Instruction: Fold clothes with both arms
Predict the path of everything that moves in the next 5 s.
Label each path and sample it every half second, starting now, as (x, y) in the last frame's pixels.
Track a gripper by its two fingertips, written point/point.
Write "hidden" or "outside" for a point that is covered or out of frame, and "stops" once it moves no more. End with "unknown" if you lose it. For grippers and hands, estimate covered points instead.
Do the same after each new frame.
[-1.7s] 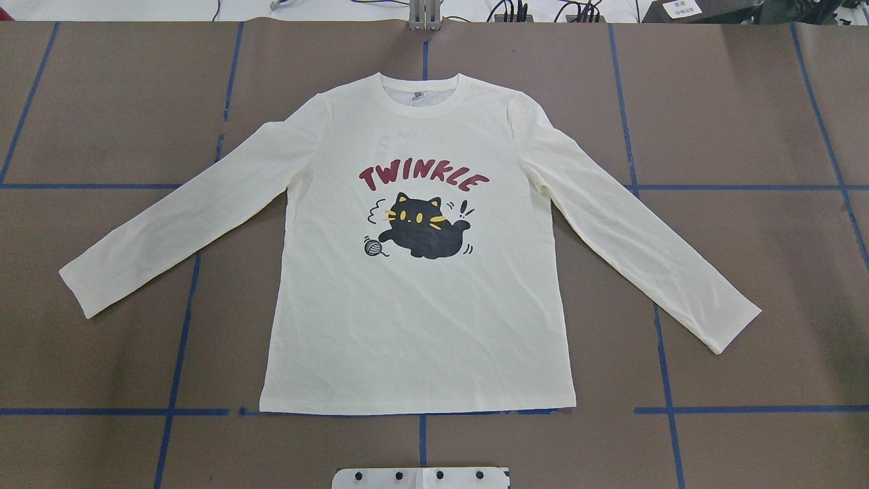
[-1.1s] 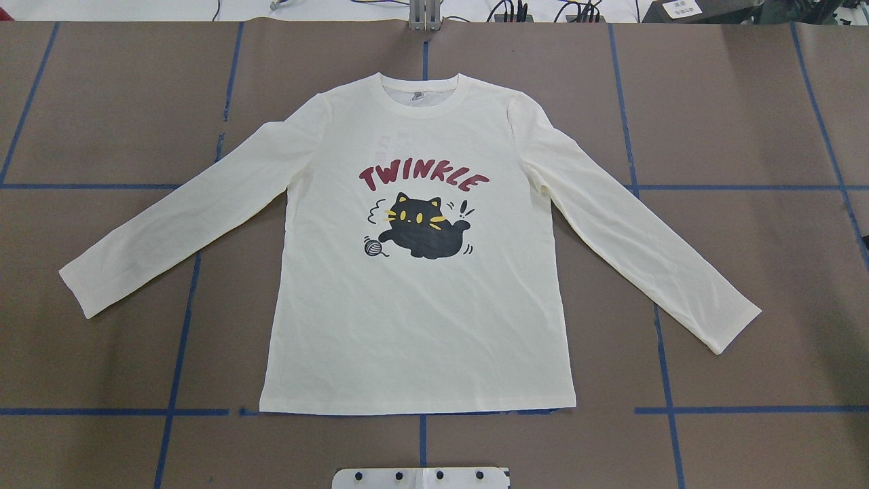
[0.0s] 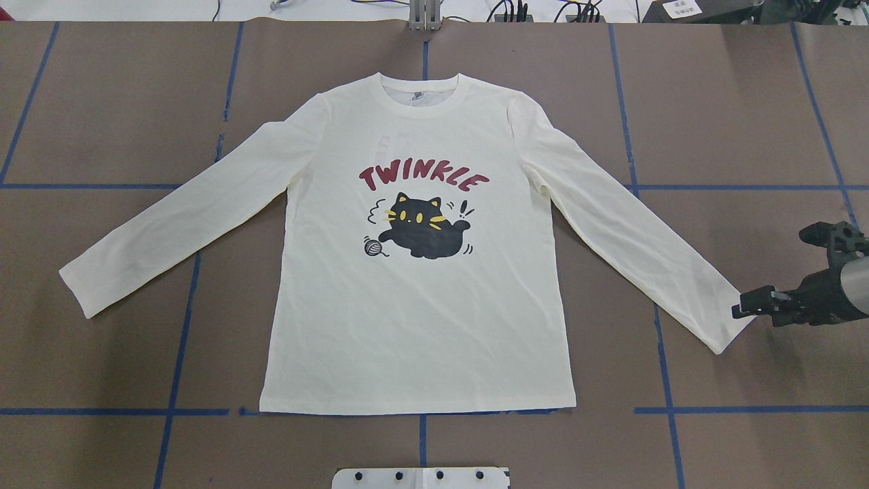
white long-sleeve cat shirt: (414, 246) (414, 246) (414, 246) (414, 246) (410, 246) (403, 246) (396, 246) (391, 246) stops
robot's right gripper: (734, 312)/(774, 320) (746, 312)/(772, 318) (750, 315)/(765, 318) (744, 308)/(745, 308) (692, 265)/(693, 265) (555, 174)/(555, 175) (419, 91)/(419, 91) (354, 94)/(354, 94) (316, 125)/(317, 125) (305, 131)/(306, 132) (288, 130)/(302, 141)

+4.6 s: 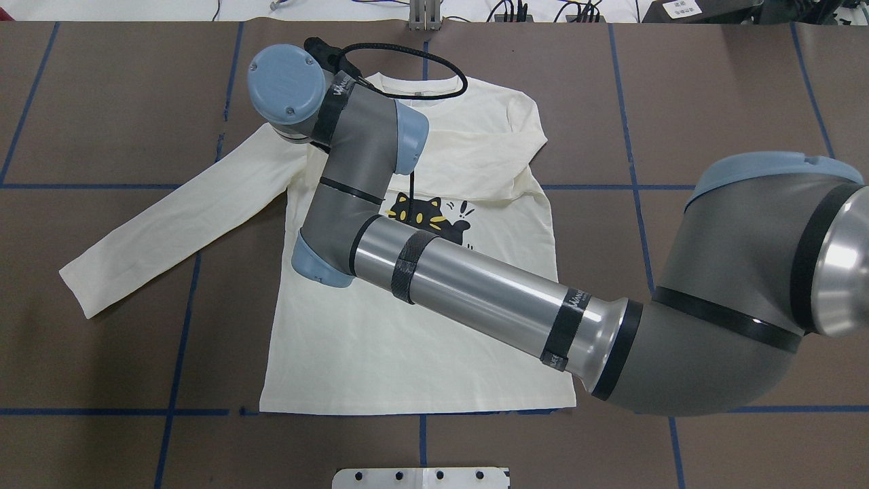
robot's left gripper: outside outside (2, 231)/(40, 226) (34, 255)/(71, 249) (46, 270)/(76, 266) (54, 274)/(75, 271) (58, 275)/(74, 273) (55, 276)/(75, 273) (58, 278)/(74, 275) (66, 276)/(69, 276) (97, 265)/(98, 265)
robot's right gripper: (303, 131)/(305, 133) (279, 128)/(301, 145) (303, 137)/(346, 171) (414, 152)/(457, 183) (437, 158)/(481, 188) (466, 155)/(509, 185) (474, 154)/(517, 185) (474, 154)/(517, 185) (474, 154)/(517, 185) (473, 154)/(516, 184) (492, 147)/(535, 178)

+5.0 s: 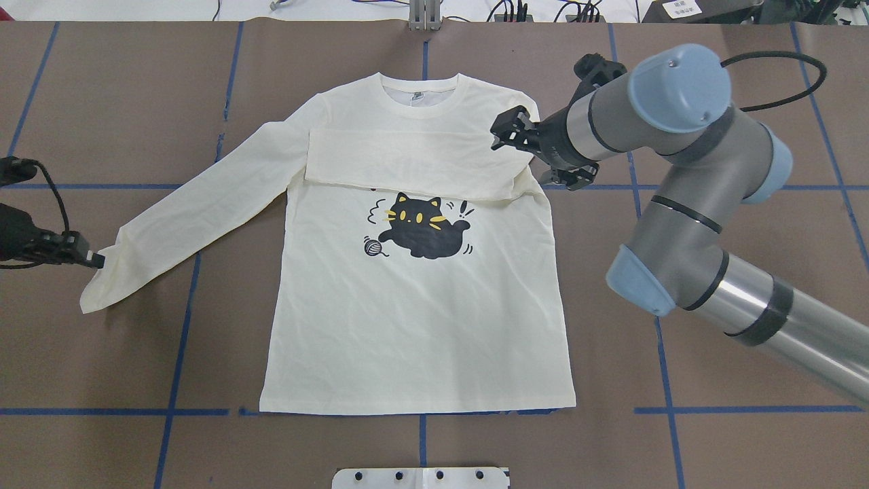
white long-sleeve cat shirt: (391, 247) (407, 247) (412, 248) stops
robot's left gripper: (101, 263)/(101, 263) (247, 185)/(248, 185) (432, 133)/(433, 133) (524, 163)/(524, 162) (540, 161)/(544, 159) (508, 180)/(543, 157) (438, 205)/(471, 185) (407, 217)/(441, 198) stops
robot's right gripper: (495, 147)/(539, 179) (602, 162)/(648, 186) (705, 169)/(752, 190) (720, 169)/(767, 190) (718, 170)/(766, 191) (672, 201)/(719, 225) (587, 287)/(632, 316) (552, 374)/(590, 403) (553, 386)/(585, 410) (558, 387)/(583, 406) (569, 396)/(572, 398)

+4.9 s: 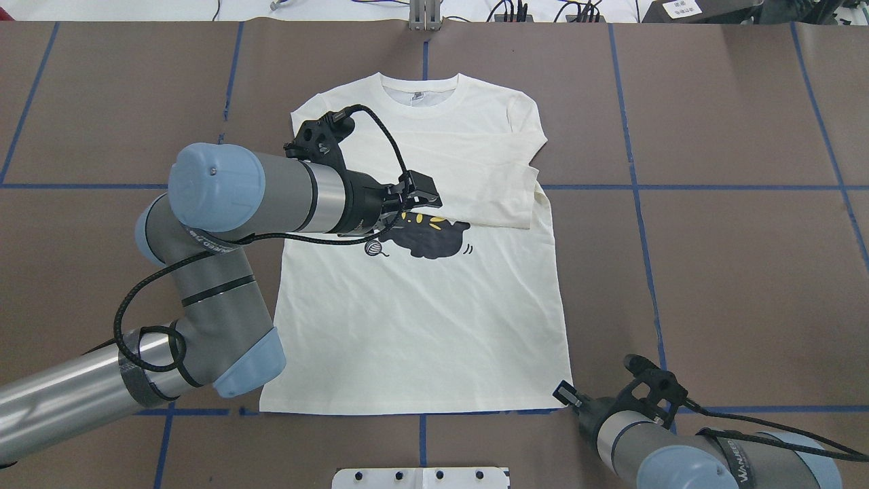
robot's left gripper: (405, 219)/(439, 200) (403, 218)/(438, 199) (351, 260)/(387, 243) (298, 367)/(335, 352) (251, 389)/(287, 375) (246, 399)/(277, 388) (249, 404)/(275, 394) (252, 411)/(276, 403) (252, 413)/(273, 405) (265, 416)/(266, 415) (278, 426)/(278, 426)

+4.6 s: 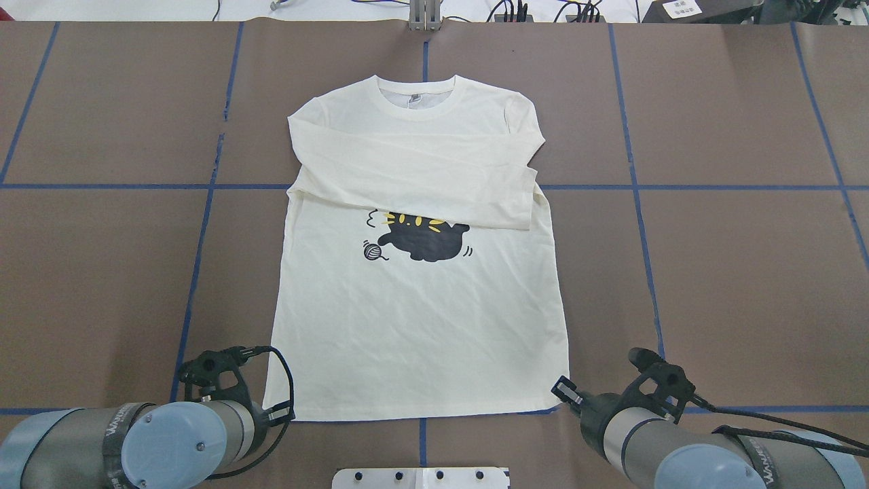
white long-sleeve cat shirt: (418, 253) (423, 249) (427, 245) (430, 237) (428, 216) (426, 194) (424, 184) stops
robot's left gripper: (267, 419)/(268, 419) (280, 427)/(281, 427) (276, 411)/(277, 411) (270, 307)/(270, 307) (273, 218)/(273, 218) (277, 154)/(277, 154) (281, 126)/(281, 125) (287, 119)/(289, 119) (283, 102)/(296, 98) (277, 115)/(291, 110) (274, 118)/(289, 112)
robot's right gripper: (564, 392)/(565, 393) (585, 402)/(586, 403) (606, 397)/(608, 398) (609, 309)/(610, 310) (579, 221)/(580, 222) (566, 143)/(567, 144) (552, 109)/(553, 109) (549, 112)/(550, 113) (540, 110)/(547, 115) (540, 173)/(561, 190) (546, 223)/(572, 243)

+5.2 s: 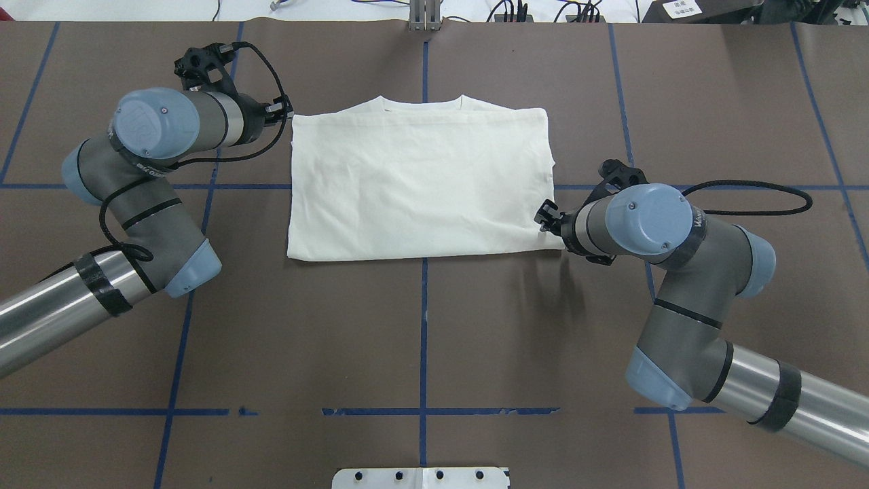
white long-sleeve cat shirt: (424, 181) (424, 181) (435, 198) (472, 252) (508, 307) (515, 316) (515, 316) (515, 316) (510, 316) (487, 309) (466, 277)
robot's left gripper: (273, 119)/(288, 113) (266, 125)/(281, 119) (266, 127)/(281, 121) (282, 123)/(297, 117) (313, 165)/(330, 156) (347, 250)/(367, 239) (344, 277)/(365, 265) (344, 290)/(363, 280) (350, 285)/(352, 284) (336, 248)/(337, 248) (345, 161)/(346, 160)
robot's right gripper: (545, 227)/(571, 246) (548, 234)/(560, 242) (570, 261)/(571, 261) (594, 413)/(596, 414) outside (572, 397)/(621, 431) (582, 320)/(626, 356) (574, 311)/(618, 348) (574, 311)/(618, 347) (573, 310)/(617, 346) (561, 308)/(604, 344)

